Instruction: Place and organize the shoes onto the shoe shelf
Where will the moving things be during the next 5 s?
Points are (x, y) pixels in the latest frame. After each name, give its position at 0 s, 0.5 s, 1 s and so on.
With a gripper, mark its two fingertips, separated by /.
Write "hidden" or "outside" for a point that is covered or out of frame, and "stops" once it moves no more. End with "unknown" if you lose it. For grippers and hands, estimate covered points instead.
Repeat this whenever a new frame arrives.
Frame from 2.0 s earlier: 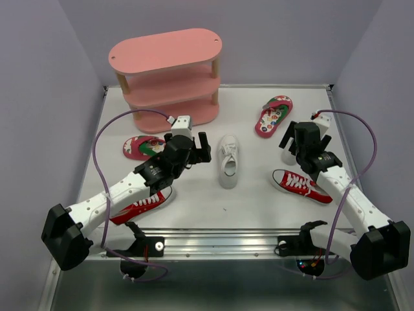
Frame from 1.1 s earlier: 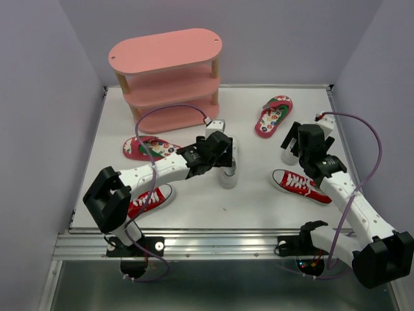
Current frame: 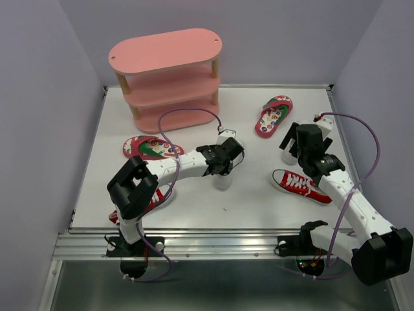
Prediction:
white sneaker: (227, 162) (220, 135) (188, 76) (155, 42) (135, 30) (139, 33) (141, 39) (143, 44) (146, 50) stops
robot's left gripper: (220, 167)/(220, 167) (218, 134)/(218, 134) (174, 75)/(174, 75) (137, 53)/(137, 53) (127, 46)/(127, 46) (133, 46)/(133, 46) (134, 55)/(134, 55) (134, 57)/(134, 57) (135, 56)/(138, 54) (129, 45)/(141, 37) (87, 31)/(107, 21)
robot's right gripper: (287, 140)/(309, 150) (287, 140)/(308, 150) (287, 140)/(308, 150) (285, 141)/(306, 151) (283, 142)/(304, 152) (284, 140)/(305, 151) (284, 141)/(304, 151) (283, 141)/(304, 152) (284, 141)/(304, 152) (287, 141)/(308, 153) (296, 140)/(315, 153)

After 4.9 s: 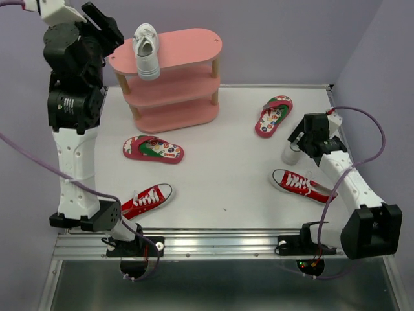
white sneaker: (297, 142) (297, 142) (293, 138) (254, 135) (230, 146) (228, 153) (228, 153) (228, 153) (228, 153) (236, 141) (231, 89)
robot's left gripper: (93, 30)/(113, 19) (105, 65)/(126, 59) (138, 75)/(157, 72) (150, 77)/(169, 76) (161, 100)/(178, 99) (179, 131)/(195, 130) (208, 151)/(224, 150) (219, 160)/(231, 159) (225, 161)/(227, 161) (226, 152)/(226, 152) (223, 96)/(223, 96)
robot's right gripper: (295, 138)/(315, 151) (298, 146)/(312, 156) (299, 153)/(300, 153) (272, 133)/(272, 133) (242, 157)/(242, 157) (232, 153)/(246, 156) (279, 127)/(299, 138) (281, 131)/(302, 142) stops

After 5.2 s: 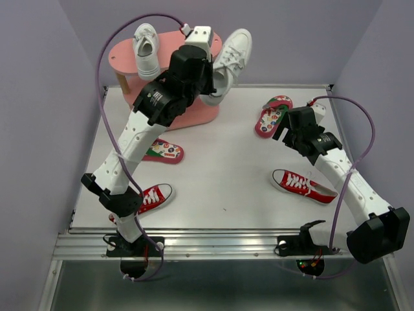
white sneaker: (226, 67) (201, 38) (183, 28) (175, 27) (172, 31) (172, 36) (175, 45) stops
robot's left gripper: (211, 76)/(211, 76) (185, 52)/(185, 52) (171, 39)/(171, 39) (169, 46)/(169, 46) (166, 49)/(166, 49) (167, 48)/(170, 46) (167, 45)/(174, 40) (169, 38)/(179, 34) (167, 50)/(180, 50) (158, 145)/(172, 143) (146, 158)/(158, 149)
robot's right gripper: (279, 134)/(301, 143) (279, 134)/(301, 144) (279, 134)/(301, 144) (279, 134)/(300, 144) (279, 134)/(300, 144) (279, 135)/(300, 145) (279, 135)/(300, 146) (278, 135)/(299, 146) (277, 136)/(298, 147) (272, 138)/(293, 148) (271, 142)/(292, 150)

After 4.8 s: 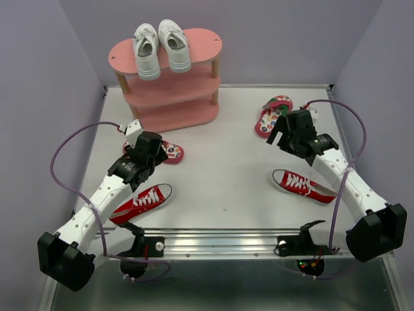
red patterned flip-flop: (153, 150) (153, 150) (153, 150) (167, 156) (193, 163) (207, 167) (207, 167) (207, 167) (207, 167) (208, 166) (206, 149)
robot's left gripper: (148, 158)/(160, 152) (145, 158)/(156, 148) (149, 154)/(152, 152) (166, 155)/(166, 155) (194, 164)/(194, 164) (194, 159)/(207, 160) (175, 150)/(188, 148) (154, 151)/(166, 146) (142, 144)/(154, 138) (139, 144)/(151, 139) (123, 140)/(135, 133)
robot's right gripper: (271, 139)/(292, 148) (271, 141)/(292, 150) (271, 141)/(292, 150) (271, 142)/(292, 150) (272, 142)/(293, 151) (273, 141)/(294, 151) (258, 144)/(279, 149) (218, 175)/(237, 171) (212, 170)/(223, 168) (218, 164)/(218, 164) (215, 144)/(215, 144)

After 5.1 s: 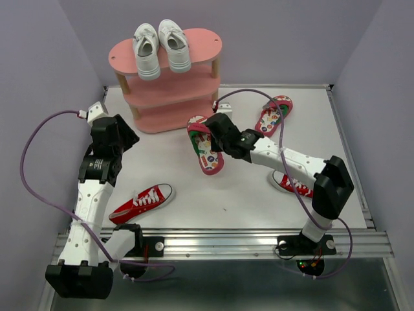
red patterned flip-flop: (205, 144) (204, 135) (204, 117) (203, 101) (199, 92) (194, 87) (192, 85) (189, 83) stops
robot's right gripper: (215, 141)/(215, 141) (214, 131)/(214, 131) (216, 116)/(216, 116) (217, 96)/(217, 96) (209, 89)/(209, 89) (203, 85)/(203, 85) (201, 82)/(201, 82) (193, 76)/(202, 78) (193, 79)/(206, 82) (240, 72)/(261, 81) (280, 113)/(298, 123)

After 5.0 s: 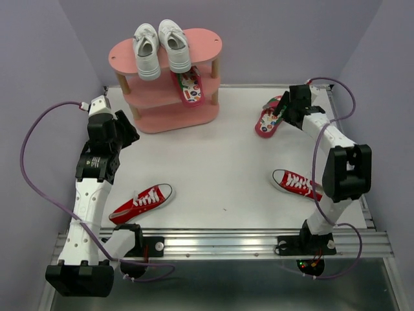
red patterned flip-flop: (274, 116) (274, 116) (278, 124) (231, 161) (219, 169) (219, 168) (219, 168) (219, 168) (216, 168) (211, 165) (191, 157)
robot's left gripper: (120, 134)/(134, 128) (121, 135)/(134, 129) (120, 136)/(133, 130) (124, 139)/(137, 133) (131, 147)/(146, 140) (176, 166)/(191, 161) (204, 170)/(220, 167) (208, 173)/(220, 172) (207, 173)/(217, 172) (205, 169)/(205, 169) (178, 157)/(178, 157)
robot's right gripper: (280, 113)/(298, 123) (279, 115)/(292, 122) (286, 119)/(286, 119) (236, 151)/(236, 151) (218, 157)/(232, 158) (260, 129)/(280, 137) (264, 138)/(285, 145) (265, 143)/(285, 150) (263, 145)/(283, 152) stops

